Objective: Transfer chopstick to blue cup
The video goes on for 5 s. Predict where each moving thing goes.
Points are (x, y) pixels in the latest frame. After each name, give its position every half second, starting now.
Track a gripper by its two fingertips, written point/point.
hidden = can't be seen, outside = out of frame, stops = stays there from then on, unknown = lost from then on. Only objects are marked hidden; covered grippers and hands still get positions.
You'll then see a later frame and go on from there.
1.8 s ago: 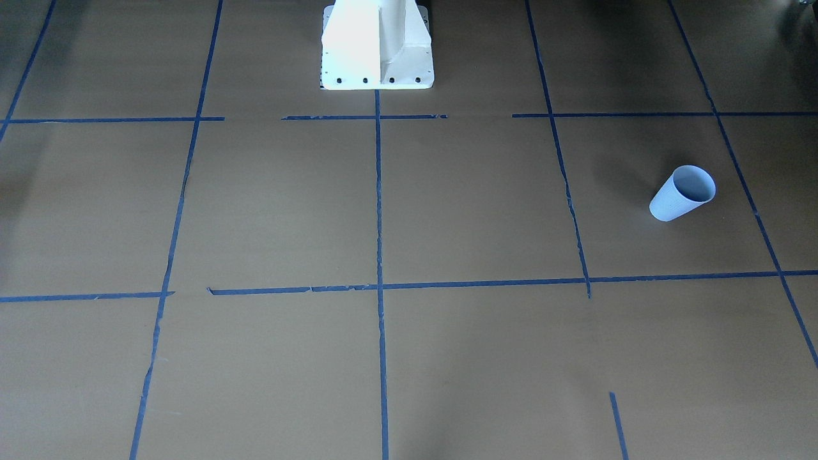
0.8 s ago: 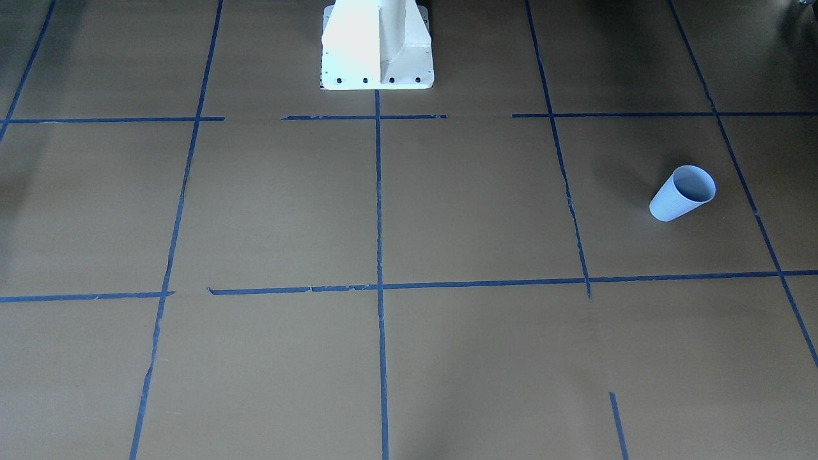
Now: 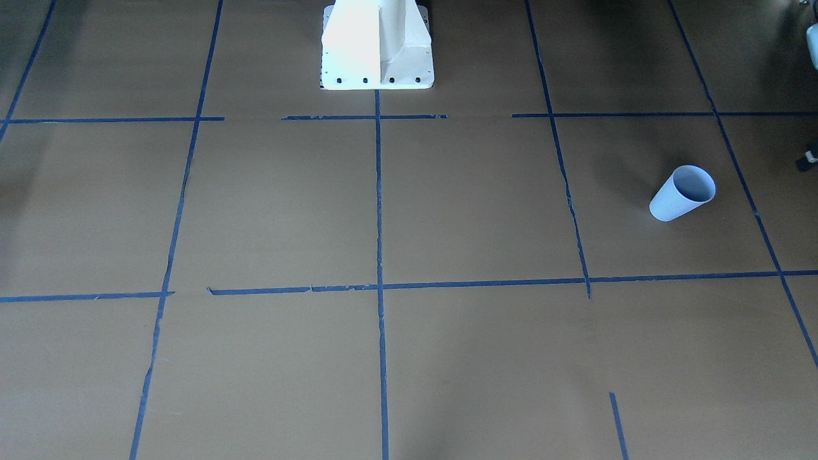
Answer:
blue cup: (681, 193) (681, 193) (681, 193) (681, 193) (680, 192) (666, 183) (614, 163) (521, 152) (447, 161) (400, 185) (390, 187)
robot's left gripper: outside/(798, 169) (771, 181)/(732, 181) (739, 182)/(701, 182) (722, 183)/(686, 183) (712, 189)/(691, 190) (686, 181)/(684, 182) (637, 160)/(635, 160) (502, 147)/(500, 147) (441, 167)/(439, 168) (418, 180)/(416, 180) (403, 181)/(401, 181)

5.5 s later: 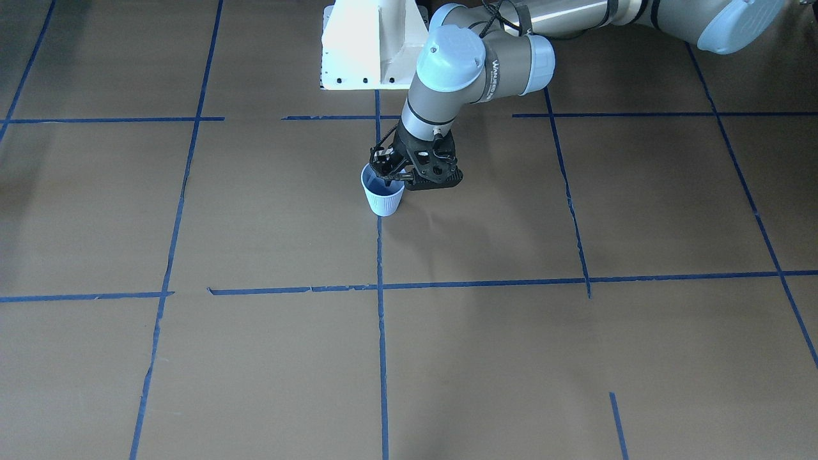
robot's left gripper: (412, 178)/(390, 180) (447, 156)/(399, 160) (500, 124)/(451, 129) (558, 130)/(509, 134) (567, 128)/(518, 131) stops

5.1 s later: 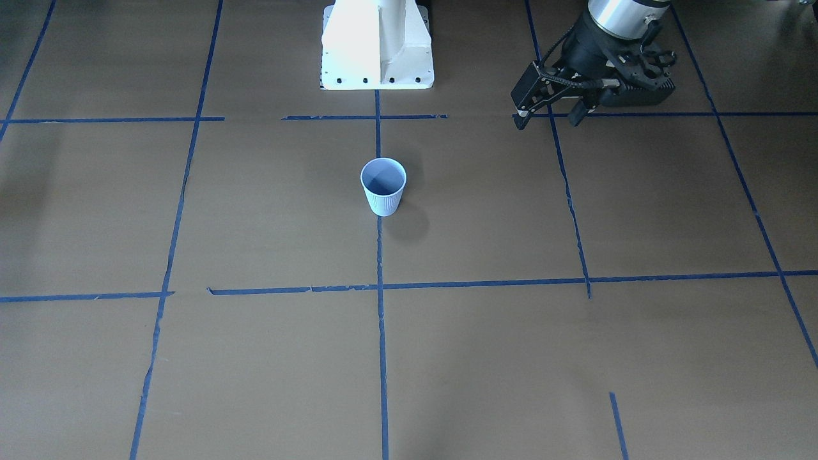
pink chopstick: hidden hidden hidden hidden (270, 128) (341, 121) (379, 128) (388, 141) (388, 152) stops
robot's left gripper: (568, 123)/(518, 126) (575, 124)/(526, 127) (617, 134)/(567, 137) (703, 149)/(649, 150) (805, 175)/(747, 172) outside/(809, 179) outside/(813, 176) outside/(813, 176) outside/(813, 175) outside/(815, 174) outside
robot's right gripper: outside outside outside (100, 123)/(94, 123) (256, 79)/(251, 79) (346, 72)/(340, 71) (388, 84)/(383, 84) (392, 97)/(386, 96) (408, 106)/(371, 106) (355, 118)/(303, 118) (226, 144)/(171, 147)

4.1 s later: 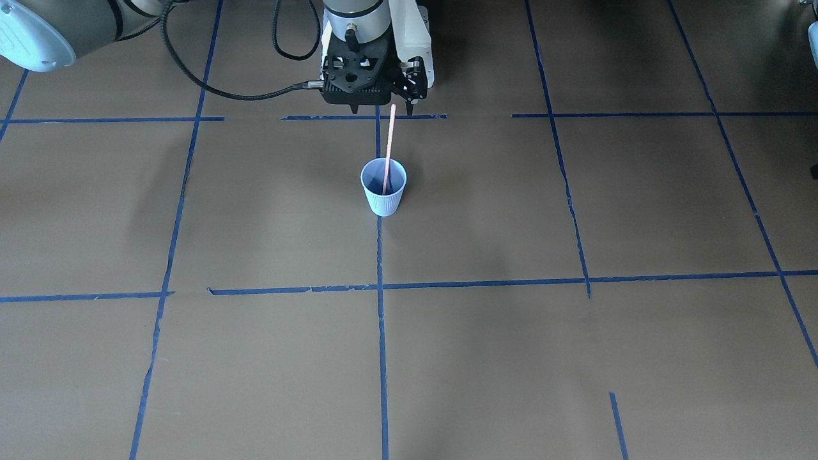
robot's left gripper: outside/(813, 175) outside outside outside outside outside stops
robot's right gripper: (407, 110)/(363, 108) (323, 122)/(270, 122) (178, 155)/(120, 158) (11, 173)/outside outside outside outside stops

